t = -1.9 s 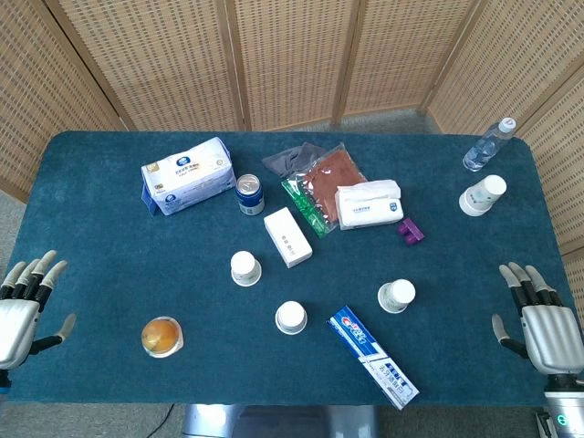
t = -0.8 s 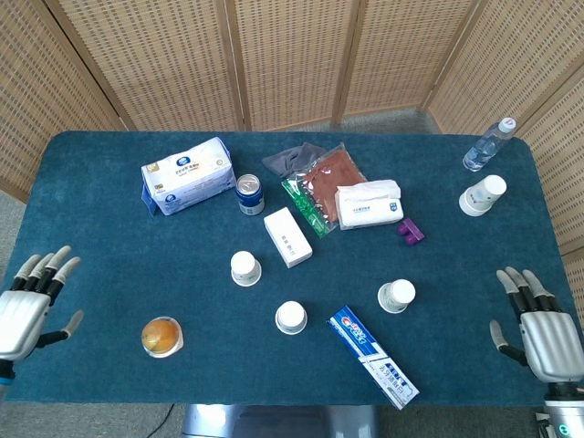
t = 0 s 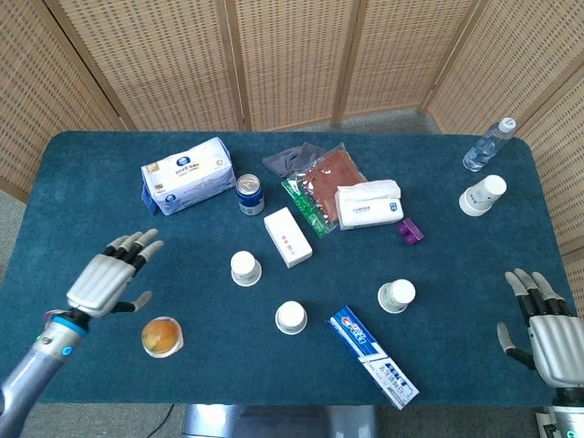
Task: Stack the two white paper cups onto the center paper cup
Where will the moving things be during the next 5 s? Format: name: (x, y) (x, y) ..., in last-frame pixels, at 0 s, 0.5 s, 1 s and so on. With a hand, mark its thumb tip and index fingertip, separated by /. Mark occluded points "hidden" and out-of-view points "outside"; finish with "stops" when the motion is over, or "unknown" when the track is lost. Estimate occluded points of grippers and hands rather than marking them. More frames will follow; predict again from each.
white paper cup: (245, 268) (245, 268) (245, 268) (246, 269) (251, 272) (266, 287) (288, 309) (292, 314) stops
left robot hand: (150, 294)/(162, 243) (199, 288)/(218, 243) (228, 289)/(251, 246) (241, 288)/(263, 251) (247, 286)/(264, 256) (261, 298)/(277, 271) (282, 318)/(301, 291) (287, 322)/(308, 297) (269, 318)/(306, 280) (221, 306)/(252, 260) (177, 306)/(203, 255)
right robot hand: (501, 325)/(507, 273) (511, 328)/(520, 276) (520, 332)/(531, 280) (527, 335)/(540, 282) (527, 334)/(539, 281) (527, 334)/(539, 282) (530, 336)/(544, 284) (535, 337)/(549, 286) (534, 335)/(547, 284) (492, 326)/(493, 277) (447, 318)/(439, 271)

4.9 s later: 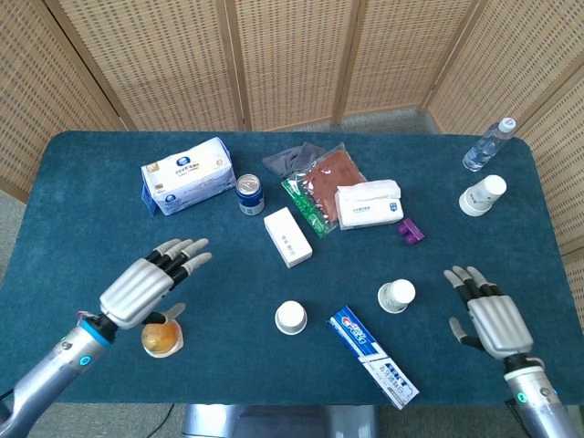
white paper cup: (396, 296) (396, 296) (396, 296) (396, 298) (395, 303) (384, 306) (357, 316) (326, 320) (315, 314) (307, 313) (299, 312)
left robot hand: (183, 306)/(211, 255) (151, 307)/(170, 252) (143, 305)/(160, 249) (138, 303)/(154, 247) (140, 302)/(155, 245) (138, 300)/(152, 243) (137, 299)/(151, 243) (134, 300)/(147, 243) (132, 298)/(144, 241) stops
right robot hand: (453, 319)/(446, 272) (422, 312)/(412, 268) (413, 314)/(398, 269) (407, 315)/(392, 274) (405, 315)/(395, 282) (395, 319)/(385, 285) (370, 329)/(356, 294) (339, 332)/(322, 297) (327, 325)/(310, 291) (319, 323)/(302, 291) (311, 322)/(294, 290)

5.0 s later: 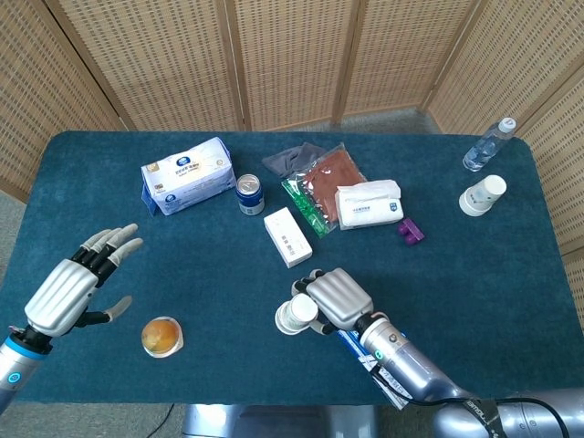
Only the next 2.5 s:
left robot hand: (130, 297)/(141, 241) (126, 297)/(137, 240) (126, 297)/(137, 240) (120, 298)/(129, 240) (111, 297)/(118, 239) (99, 302)/(103, 245)
right robot hand: (311, 322)/(294, 290) (307, 322)/(290, 289) (312, 322)/(285, 279) (339, 301)/(317, 255) (396, 270)/(386, 222) (444, 274)/(440, 226)

